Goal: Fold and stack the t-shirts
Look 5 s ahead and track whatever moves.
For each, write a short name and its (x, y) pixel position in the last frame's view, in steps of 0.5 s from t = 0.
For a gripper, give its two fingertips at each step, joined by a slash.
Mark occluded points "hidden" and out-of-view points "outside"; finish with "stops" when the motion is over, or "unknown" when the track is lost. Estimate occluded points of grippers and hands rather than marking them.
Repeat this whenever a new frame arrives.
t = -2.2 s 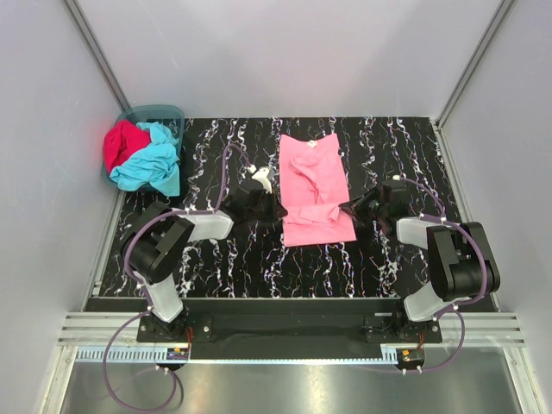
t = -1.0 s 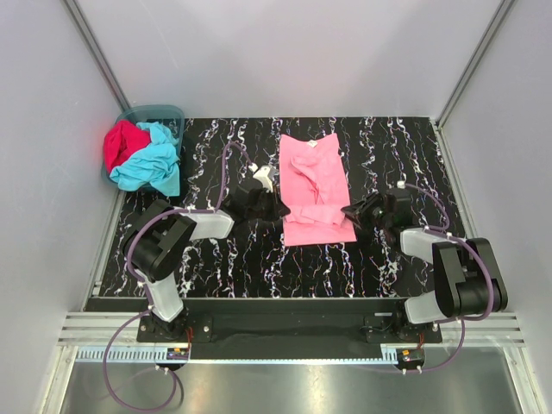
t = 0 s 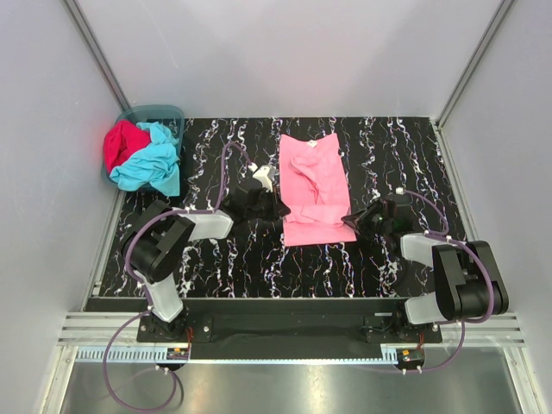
pink t-shirt: (315, 192) (314, 192) (312, 189) (310, 186) (310, 186) (311, 182) stops
robot's left gripper: (289, 210)/(289, 210) (291, 206)/(291, 206) (297, 197)/(297, 197) (285, 194)/(285, 194) (283, 198)/(283, 198) (287, 184)/(288, 184) (281, 183)/(295, 180) (277, 197)/(289, 195) (277, 197)/(289, 195) (276, 195)/(288, 193) (277, 190)/(289, 188)
robot's right gripper: (344, 219)/(344, 219) (340, 201)/(340, 201) (339, 196)/(339, 196) (338, 189)/(338, 189) (339, 192)/(339, 192) (341, 180)/(341, 180) stops

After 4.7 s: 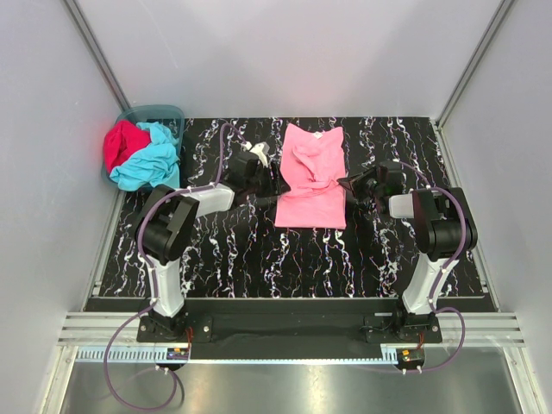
robot's left gripper: (277, 190)/(289, 188) (277, 190)/(289, 188) (279, 192)/(290, 190) (287, 193)/(287, 193) (287, 190)/(287, 190) (294, 170)/(294, 170) (292, 171)/(293, 171) (277, 172)/(289, 167) (273, 182)/(285, 177) (272, 178)/(284, 174) (284, 190)/(296, 187)
robot's right gripper: (340, 181)/(340, 181) (340, 180)/(340, 180) (340, 180)/(340, 180) (340, 181)/(340, 181) (340, 182)/(340, 182) (340, 184)/(340, 184) (342, 184)/(342, 184) (341, 184)/(341, 184) (337, 171)/(338, 175) (343, 160)/(345, 165) (345, 176)/(347, 181)

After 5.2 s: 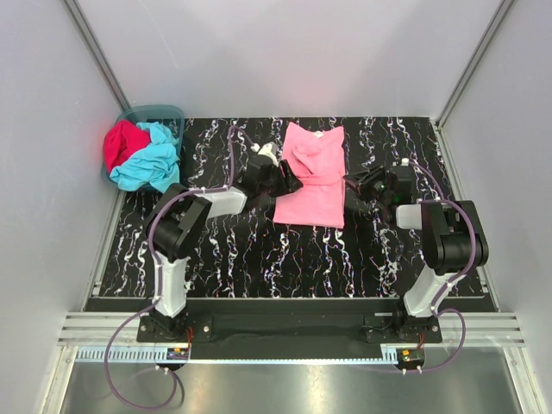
robot's left gripper: (290, 187)/(302, 184) (298, 171)/(309, 168) (295, 174)/(305, 172) (291, 151)/(303, 150) (284, 188)/(295, 186) (290, 185)/(300, 183) (293, 183)/(303, 181) (298, 176)/(308, 174) (293, 172)/(302, 170) (285, 165)/(294, 163) (285, 168)/(294, 166)
robot's right gripper: (345, 177)/(347, 182) (345, 178)/(347, 182) (346, 180)/(347, 184) (345, 179)/(346, 182) (345, 179)/(345, 182) (340, 172)/(341, 175) (340, 175)/(341, 178) (340, 183)/(341, 185) (340, 178)/(341, 181) (331, 161)/(332, 163) (324, 171)/(325, 173)

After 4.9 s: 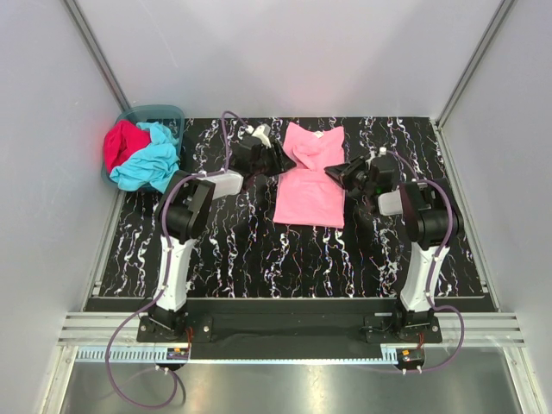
pink t-shirt: (311, 178) (311, 178) (311, 178) (311, 178) (311, 178) (311, 178) (311, 178) (311, 178) (311, 181) (310, 196) (307, 199)
robot's left gripper: (285, 167)/(294, 164) (282, 177)/(291, 174) (278, 179)/(288, 176) (273, 169)/(284, 166) (263, 208)/(274, 205) (265, 220)/(276, 216) (270, 218)/(280, 215) (275, 216)/(281, 214) (278, 220)/(278, 220) (285, 236)/(285, 236) (277, 232)/(277, 232)
robot's right gripper: (326, 169)/(327, 171) (321, 175)/(322, 177) (319, 169)/(320, 171) (326, 146)/(327, 148) (343, 189)/(348, 195) (345, 221)/(355, 231) (340, 220)/(348, 231) (338, 215)/(342, 221) (341, 222)/(341, 222) (350, 224)/(350, 224) (351, 229)/(351, 229)

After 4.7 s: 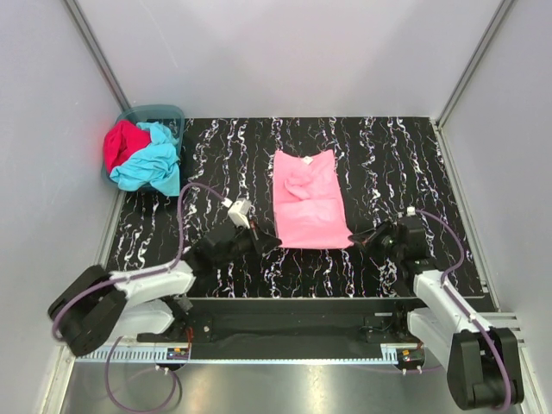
pink t-shirt: (309, 204) (306, 194) (306, 186) (308, 174) (310, 186) (312, 198) (315, 210) (311, 206) (307, 201) (309, 201) (313, 200)
robot's left gripper: (280, 240)/(280, 240) (279, 219)/(279, 219) (271, 179)/(271, 179) (272, 166)/(272, 166) (269, 156)/(269, 156) (288, 195)/(288, 195) (268, 233)/(268, 233) (264, 239)/(264, 239) (266, 203)/(266, 203) (268, 174)/(268, 174) (280, 166)/(280, 166)
robot's right gripper: (351, 237)/(351, 237) (350, 202)/(350, 202) (339, 166)/(339, 166) (332, 146)/(332, 146) (329, 133)/(329, 133) (337, 172)/(337, 172) (349, 227)/(349, 227) (351, 250)/(351, 250) (349, 210)/(349, 210) (343, 188)/(343, 188) (350, 177)/(350, 177)

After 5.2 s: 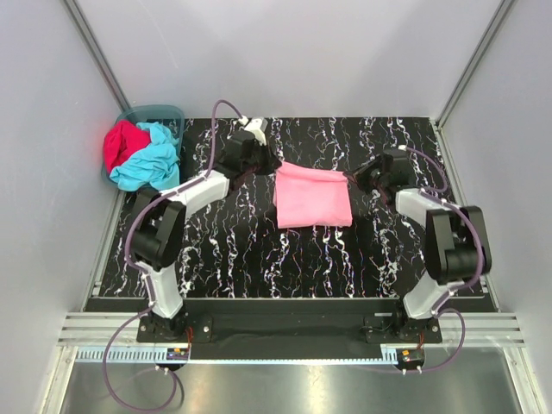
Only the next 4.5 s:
pink t-shirt: (313, 198) (314, 194) (315, 191) (315, 190) (315, 188) (315, 188) (315, 189) (315, 189) (314, 188) (311, 185)
robot's left gripper: (280, 163)/(280, 163) (272, 164)/(279, 163) (261, 161)/(282, 158) (269, 192)/(290, 190) (274, 206)/(296, 207) (270, 210)/(293, 212) (262, 205)/(285, 205) (256, 218)/(277, 215) (264, 206)/(282, 201) (274, 193)/(291, 187)
robot's right gripper: (346, 174)/(346, 174) (341, 161)/(342, 164) (348, 143)/(355, 154) (331, 159)/(338, 169) (327, 158)/(333, 167) (325, 162)/(331, 170) (343, 110)/(351, 118) (354, 190)/(364, 200) (348, 197)/(356, 207) (342, 185)/(347, 194)

